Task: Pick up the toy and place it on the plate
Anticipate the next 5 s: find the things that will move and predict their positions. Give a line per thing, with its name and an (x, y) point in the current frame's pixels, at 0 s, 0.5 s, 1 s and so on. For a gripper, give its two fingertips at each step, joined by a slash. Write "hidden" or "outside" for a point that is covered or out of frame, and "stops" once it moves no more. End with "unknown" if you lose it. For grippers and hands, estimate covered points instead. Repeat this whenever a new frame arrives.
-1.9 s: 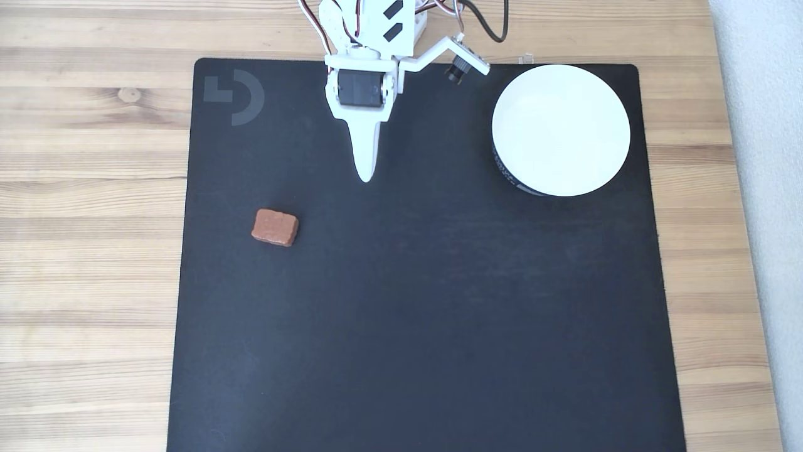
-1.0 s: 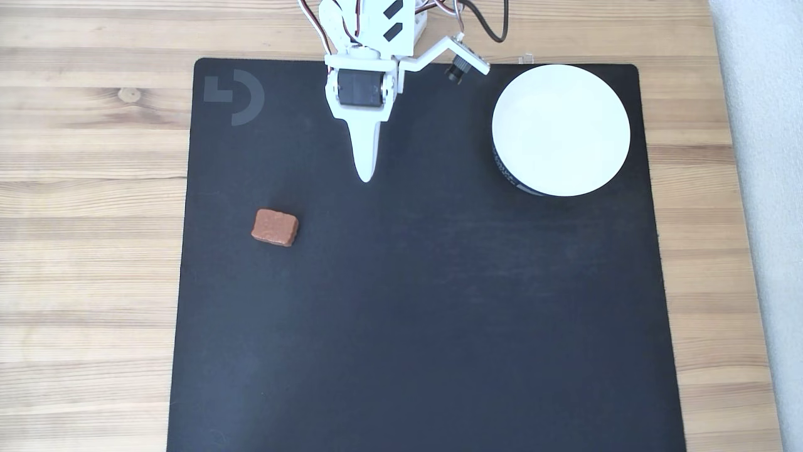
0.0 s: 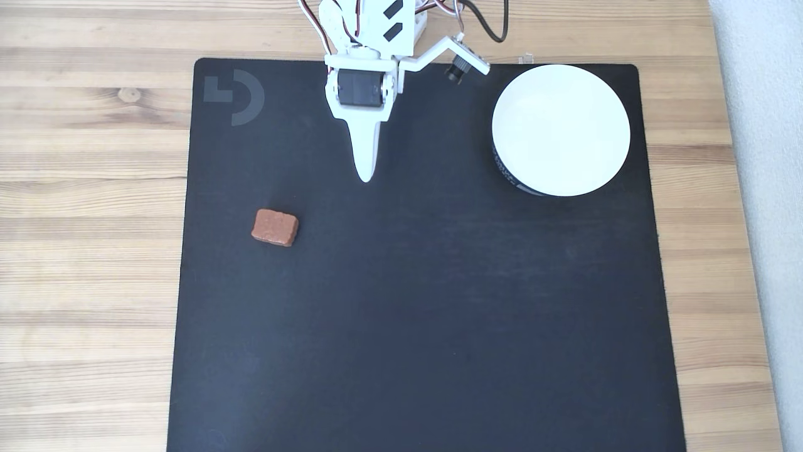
gripper: (366, 180)/(366, 180) (366, 180)/(366, 180) (366, 180)/(366, 180) (366, 180)/(366, 180) (366, 180)/(366, 180) (363, 168)/(363, 168) (318, 158)/(318, 158) (224, 214)/(223, 215) (239, 247)/(238, 247) (260, 228)/(259, 228) (266, 217)/(266, 218)

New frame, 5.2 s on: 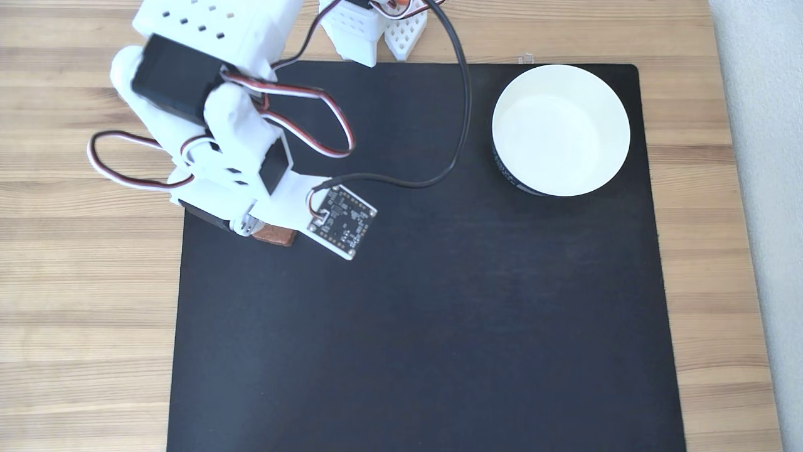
gripper: (266, 217)/(266, 218) (277, 214)/(276, 215) (277, 214)/(276, 215) (286, 204)/(263, 246) (284, 203)/(270, 248) (284, 199)/(275, 244) (279, 190)/(264, 234) (278, 190)/(262, 234) (285, 193)/(271, 235) (286, 197)/(273, 238) (282, 202)/(275, 220)

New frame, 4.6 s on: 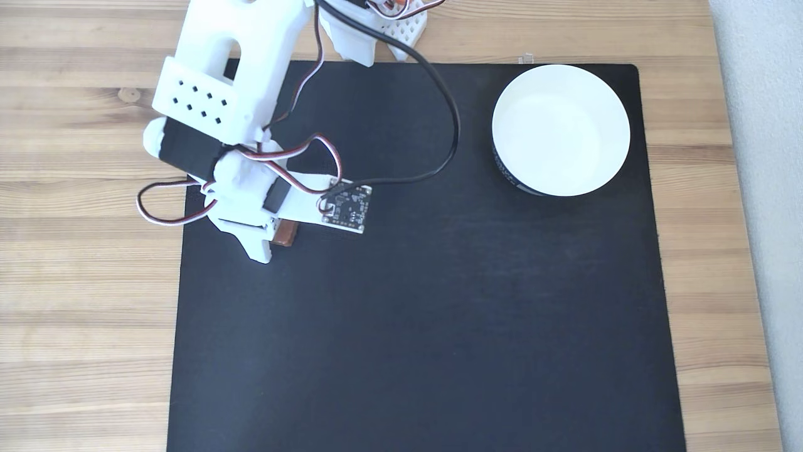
brown toy block: (275, 227) (274, 220) (315, 217) (366, 216) (429, 194) (511, 141) (562, 117) (567, 137) (572, 156) (575, 168) (575, 168)
gripper: (285, 197)/(272, 238) (282, 202)/(278, 212) (274, 212)/(268, 223) (301, 245)/(291, 255) (455, 169)/(448, 175) (554, 111)/(553, 118) (561, 106)/(562, 112) (565, 100)/(566, 107) (557, 104)/(561, 121) (556, 116)/(556, 124) (394, 181)/(394, 181)

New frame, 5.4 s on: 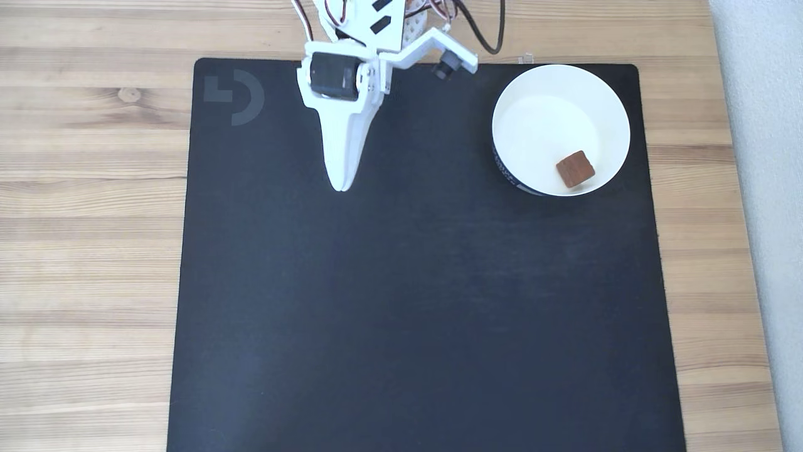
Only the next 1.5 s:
gripper: (342, 191)/(342, 191) (351, 186)/(351, 186) (354, 180)/(354, 180) (353, 180)/(353, 180)

